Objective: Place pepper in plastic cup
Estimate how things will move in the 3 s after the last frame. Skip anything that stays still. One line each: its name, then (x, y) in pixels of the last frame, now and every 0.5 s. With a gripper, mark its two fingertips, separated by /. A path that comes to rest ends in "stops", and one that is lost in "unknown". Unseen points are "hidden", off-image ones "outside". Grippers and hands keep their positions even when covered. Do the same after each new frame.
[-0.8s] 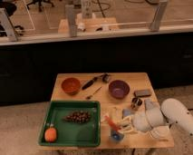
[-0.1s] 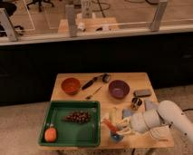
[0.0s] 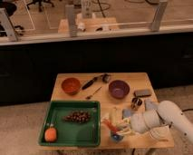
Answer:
red pepper: (111, 127) (111, 126) (112, 127) (113, 128) (113, 128) (113, 129) (114, 131)
robot gripper: (115, 127)/(117, 133) (116, 127)/(117, 133) (116, 128)/(118, 134) (116, 128)/(119, 134) (116, 128)/(119, 134) (116, 126)/(119, 136) (116, 119)/(122, 144)

